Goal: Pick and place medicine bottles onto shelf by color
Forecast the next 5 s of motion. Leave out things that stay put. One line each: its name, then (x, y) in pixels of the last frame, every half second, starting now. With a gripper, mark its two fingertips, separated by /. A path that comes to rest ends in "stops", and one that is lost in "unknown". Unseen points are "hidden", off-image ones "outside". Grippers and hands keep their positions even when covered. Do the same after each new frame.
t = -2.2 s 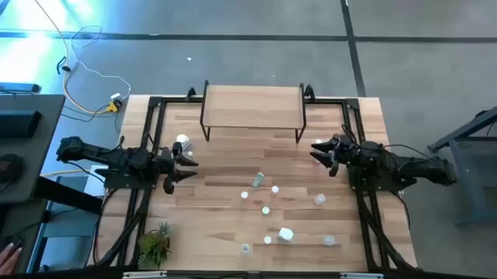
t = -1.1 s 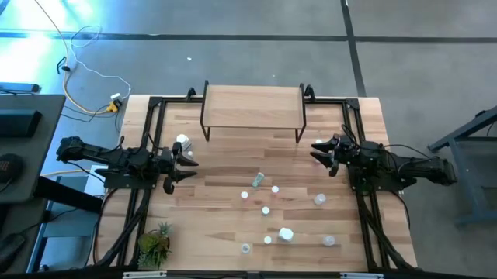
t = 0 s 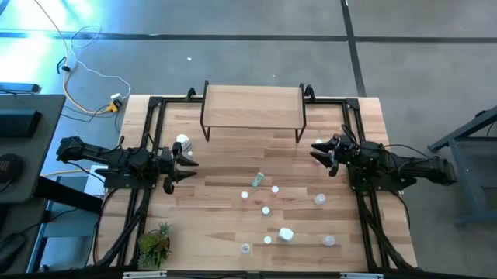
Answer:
robot's right gripper: (310, 152)/(311, 146) (310, 152)/(311, 146) (310, 152)/(311, 146) (310, 152)/(310, 146) (310, 151)/(310, 147) (321, 142)/(323, 139) (328, 142)/(335, 139) (323, 154)/(331, 150) (319, 157)/(326, 152) stops

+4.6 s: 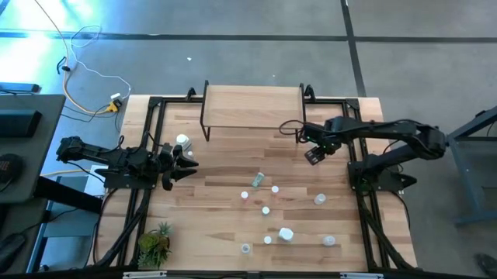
purple bottle with white cap: hidden hidden (319, 158) hidden hidden (290, 115) (293, 101) (297, 84) hidden hidden hidden
robot's left gripper: (199, 166)/(197, 172) (199, 166)/(197, 172) (199, 166)/(197, 172) (199, 166)/(197, 171) (199, 163)/(198, 169) (199, 163)/(198, 168) (198, 158)/(198, 163) stops
robot's right gripper: (318, 156)/(326, 151) (318, 159)/(325, 154) (319, 158)/(323, 155) (317, 162)/(320, 160) (299, 160)/(303, 157) (291, 129)/(295, 126) (300, 97)/(304, 94) (301, 88)/(304, 84) (296, 102)/(299, 98) (290, 109)/(292, 105) (292, 106)/(294, 102)

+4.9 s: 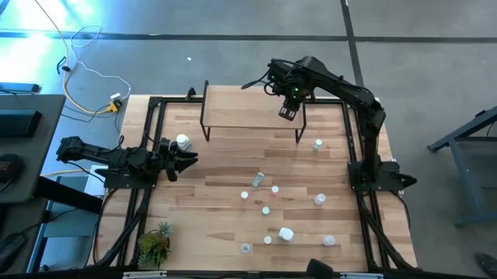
robot's left gripper: (198, 155)/(198, 160) (198, 155)/(198, 160) (198, 156)/(198, 160) (198, 156)/(198, 160) (198, 153)/(198, 158) (191, 142)/(193, 149) (186, 139)/(191, 146) (188, 147)/(195, 152) (189, 149)/(197, 153) stops
robot's right gripper: (292, 107)/(294, 102) (292, 107)/(294, 102) (291, 108)/(294, 102) (290, 108)/(293, 100) (285, 95)/(289, 88) (288, 82)/(293, 75) (295, 72)/(301, 65) (303, 66)/(309, 59) stops

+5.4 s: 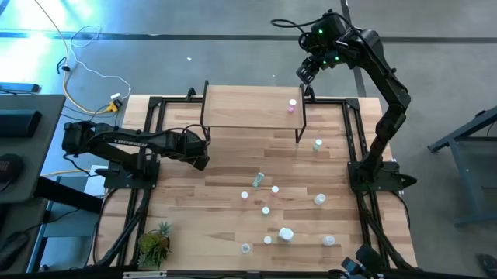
robot's left gripper: (189, 153)/(192, 155) (190, 149)/(193, 151) (182, 131)/(186, 133) (182, 85)/(186, 87) (198, 73)/(201, 75) (212, 85)/(215, 87) (215, 89)/(218, 91) (217, 92)/(220, 94) (217, 91)/(221, 94) (216, 90)/(222, 94) (215, 87)/(220, 92)

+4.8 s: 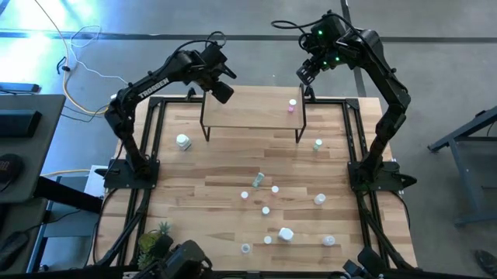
robot's left gripper: (214, 87)/(220, 92) (215, 92)/(220, 97) (218, 116)/(222, 121) (220, 130)/(224, 135) (223, 152)/(225, 158) (220, 177)/(220, 185) (214, 193)/(214, 201) (214, 191)/(215, 199) stops
robot's right gripper: (304, 68)/(310, 62) (300, 78)/(306, 72) (302, 86)/(307, 80) (302, 118)/(307, 112) (290, 154)/(295, 149) (289, 178)/(295, 173) (279, 187)/(282, 178) (272, 191)/(274, 182) (271, 193)/(274, 183) (273, 193)/(276, 186) (274, 192)/(275, 188)

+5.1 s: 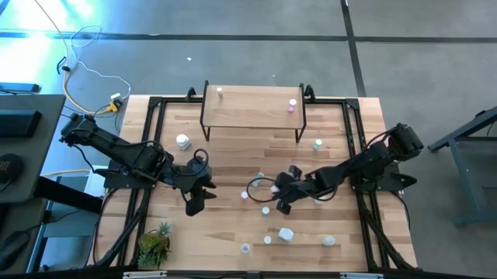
pink bottle with white cap: (274, 191) (263, 181) (255, 146) (265, 103) (276, 85) (277, 90) (278, 94) stops
robot's left gripper: (216, 187)/(216, 196) (219, 173)/(220, 181) (217, 157)/(219, 164) (217, 145)/(220, 152) (218, 134)/(221, 141) (220, 124)/(224, 131) (220, 124)/(224, 131) (219, 125)/(223, 131) (218, 129)/(222, 136) (206, 132)/(211, 138) (179, 144)/(184, 149)
robot's right gripper: (273, 193)/(274, 188) (261, 181)/(263, 177) (253, 145)/(255, 141) (263, 104)/(265, 100) (275, 87)/(278, 83) (275, 93)/(276, 89) (277, 96)/(278, 92) (277, 98)/(280, 93) (276, 94)/(280, 87) (275, 87)/(278, 80) (275, 85)/(279, 79)

